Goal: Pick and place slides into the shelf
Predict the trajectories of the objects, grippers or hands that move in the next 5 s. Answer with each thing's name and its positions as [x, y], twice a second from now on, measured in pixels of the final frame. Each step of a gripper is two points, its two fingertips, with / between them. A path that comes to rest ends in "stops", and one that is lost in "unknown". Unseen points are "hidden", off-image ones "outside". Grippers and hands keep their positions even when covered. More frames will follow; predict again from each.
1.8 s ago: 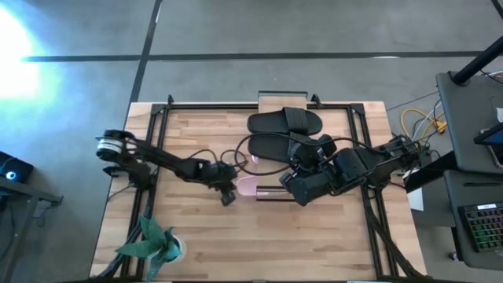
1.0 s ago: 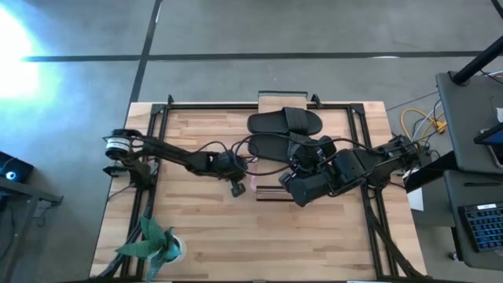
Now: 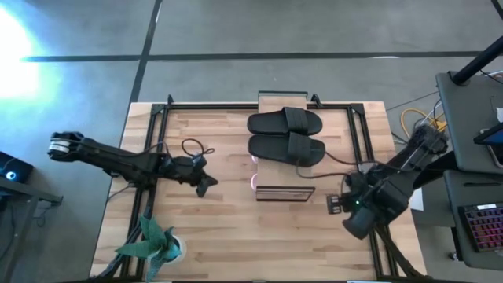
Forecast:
robot's left gripper: [218, 182]/[218, 182] [217, 188]/[217, 188] [222, 188]/[222, 188] [232, 192]/[232, 192] [236, 193]/[236, 193] [237, 193]/[237, 193] [237, 197]/[237, 197] [248, 197]/[248, 197] [248, 196]/[248, 196] [256, 182]/[256, 182] [244, 176]/[244, 176]
robot's right gripper: [341, 201]/[341, 201] [336, 201]/[336, 201] [323, 201]/[323, 201] [313, 194]/[313, 194] [311, 191]/[311, 191] [308, 184]/[308, 184] [307, 185]/[307, 185] [325, 183]/[325, 183] [340, 173]/[340, 173] [339, 173]/[339, 173] [340, 178]/[340, 178]

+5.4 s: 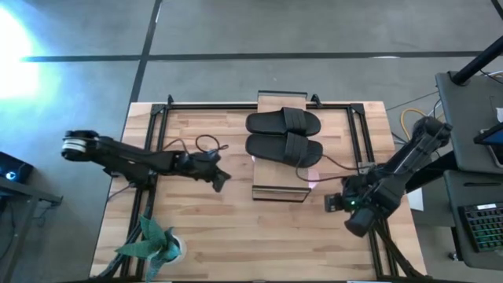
robot's left gripper: [232, 177]/[232, 177] [228, 180]/[228, 180] [228, 181]/[228, 181] [228, 181]/[228, 181] [229, 182]/[229, 182] [239, 174]/[239, 174] [239, 157]/[239, 157] [237, 151]/[237, 151] [219, 156]/[219, 156] [204, 159]/[204, 159] [197, 161]/[197, 161]
robot's right gripper: [330, 200]/[330, 200] [323, 194]/[323, 194] [318, 186]/[318, 186] [311, 181]/[311, 181] [314, 188]/[314, 188] [325, 169]/[325, 169] [309, 167]/[309, 167] [313, 153]/[313, 153] [329, 156]/[329, 156] [331, 164]/[331, 164] [330, 164]/[330, 163]

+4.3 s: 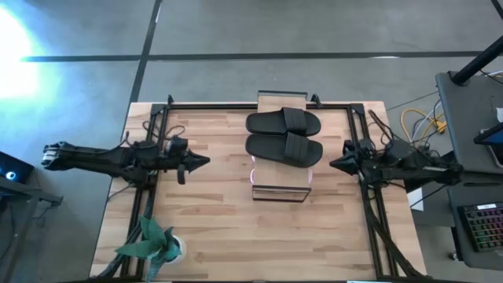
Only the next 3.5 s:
robot's left gripper: [211, 159]/[211, 159] [197, 160]/[197, 160] [200, 165]/[200, 165] [203, 167]/[203, 167] stops
robot's right gripper: [329, 163]/[329, 163] [332, 163]/[332, 163] [326, 166]/[326, 166] [322, 174]/[322, 174] stops

